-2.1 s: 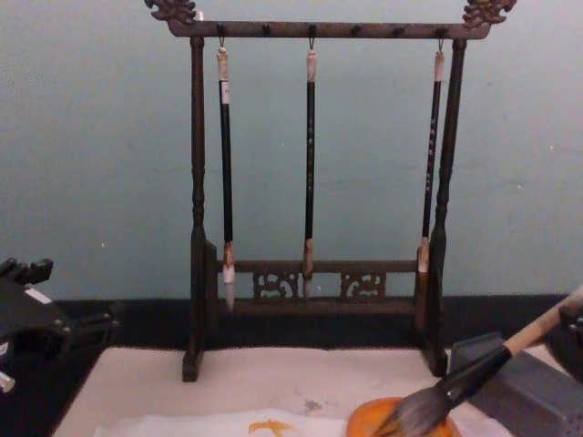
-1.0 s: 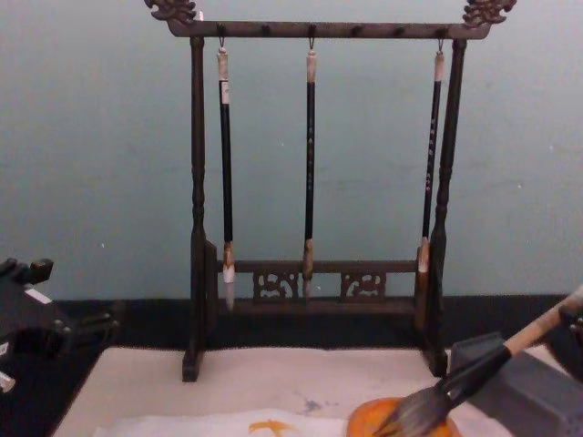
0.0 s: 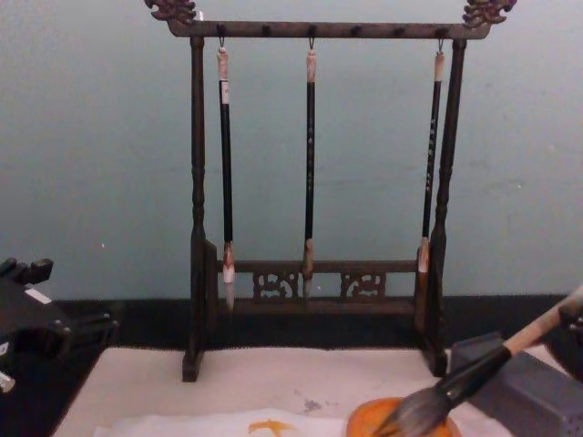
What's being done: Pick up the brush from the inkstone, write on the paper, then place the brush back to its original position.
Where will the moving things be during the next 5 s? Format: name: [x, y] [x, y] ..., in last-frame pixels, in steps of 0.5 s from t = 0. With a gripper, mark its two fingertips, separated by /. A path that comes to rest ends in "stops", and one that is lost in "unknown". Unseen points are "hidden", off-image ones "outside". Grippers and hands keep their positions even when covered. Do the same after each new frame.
large calligraphy brush: [497, 356] [497, 356] [497, 356] [497, 356] [497, 356] [497, 356] [497, 356] [497, 356] [497, 356] [495, 354] [493, 337]
robot's right gripper: [564, 309]/outside [564, 302]/outside [558, 293]/outside [550, 295]/outside [537, 281]/[581, 335] [525, 272]/[566, 326] [518, 278]/[560, 331] [522, 281]/[557, 326] [532, 293]/[548, 315] [538, 299]/[545, 309] [535, 282]/[543, 292]

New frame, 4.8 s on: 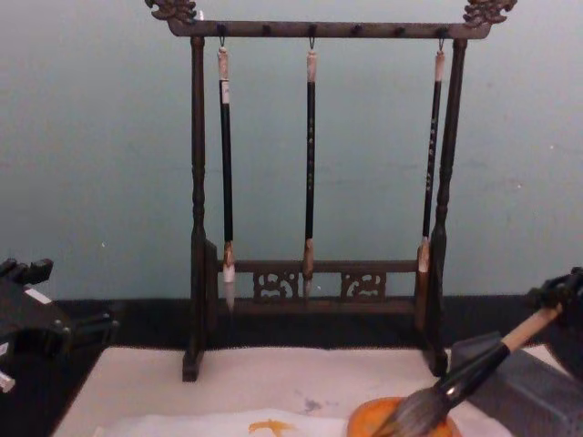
large calligraphy brush: [495, 354] [490, 310] [486, 265] [468, 257] [452, 297] [435, 336] [411, 362] [384, 381] [378, 397] [395, 411] [424, 410]
robot's right gripper: [537, 298]/[545, 308] [533, 243]/[540, 252] [518, 177]/[526, 184] [478, 146]/[486, 148] [447, 184]/[455, 179] [425, 220]/[432, 212] [399, 238]/[406, 228] [368, 257]/[377, 246] [360, 273]/[368, 262] [379, 293]/[387, 280] [413, 290]/[421, 278]

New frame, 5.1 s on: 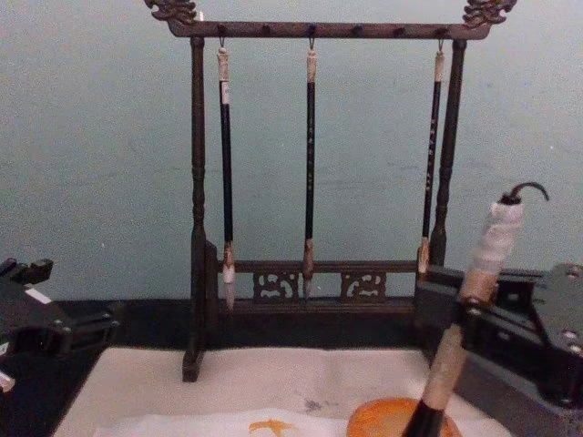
large calligraphy brush: [430, 409] [465, 405] [479, 361] [477, 285] [478, 264] [480, 288] [482, 313] [485, 331] [488, 336] [487, 338] [491, 345]
robot's right gripper: [422, 290]/[429, 277] [457, 288]/[463, 276] [475, 241]/[482, 230] [487, 152]/[495, 150] [504, 167]/[512, 172] [522, 228]/[529, 237] [516, 254]/[523, 264] [518, 262]/[525, 272] [522, 266]/[529, 276] [520, 263]/[530, 278] [508, 250]/[538, 290]

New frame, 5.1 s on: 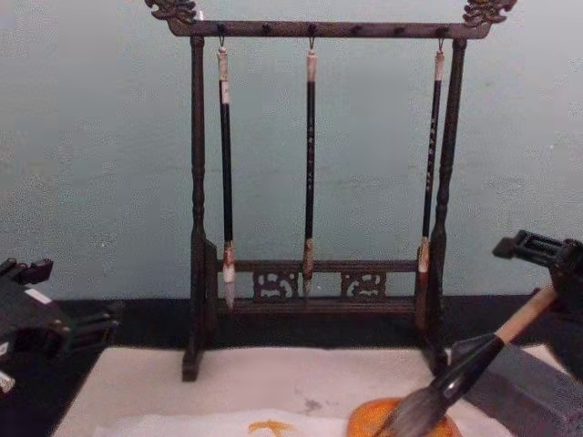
large calligraphy brush: [492, 346] [494, 351] [496, 357] stops
robot's right gripper: [507, 248]/[539, 292] [504, 249]/[543, 300] [513, 264]/[552, 314] [517, 272]/[557, 322] [535, 279]/[576, 332] [553, 265]/outside [488, 280]/[553, 263] [460, 319]/[523, 273] stops

